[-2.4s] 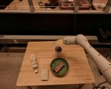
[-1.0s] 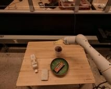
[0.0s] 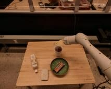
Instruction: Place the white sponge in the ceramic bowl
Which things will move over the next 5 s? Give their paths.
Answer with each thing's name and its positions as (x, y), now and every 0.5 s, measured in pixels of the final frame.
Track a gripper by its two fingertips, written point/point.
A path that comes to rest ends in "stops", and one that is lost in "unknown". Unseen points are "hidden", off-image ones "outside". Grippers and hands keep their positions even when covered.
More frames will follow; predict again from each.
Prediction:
robot's right gripper: (62, 40)/(55, 44) (62, 40)/(54, 45) (61, 41)/(54, 45) (61, 50)/(52, 56) (53, 53)/(45, 62) (53, 54)/(45, 63) (48, 57)/(41, 69) (45, 60)/(39, 72) (47, 61)/(42, 72) (47, 61)/(41, 72) (46, 65)/(41, 76)

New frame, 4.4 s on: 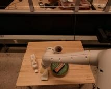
white sponge: (45, 75) (45, 75) (45, 75) (45, 74) (44, 74) (47, 69) (48, 65) (49, 64) (53, 62) (57, 64) (59, 65)
robot's right gripper: (47, 61)/(41, 72) (46, 64)/(41, 76) (46, 67)/(41, 78) (44, 71)/(41, 78) (43, 73)/(42, 74) (43, 68)/(43, 69) (46, 63)/(46, 64) (46, 63)/(46, 64) (49, 61)/(49, 61) (54, 62)/(53, 62) (57, 62)/(55, 64)

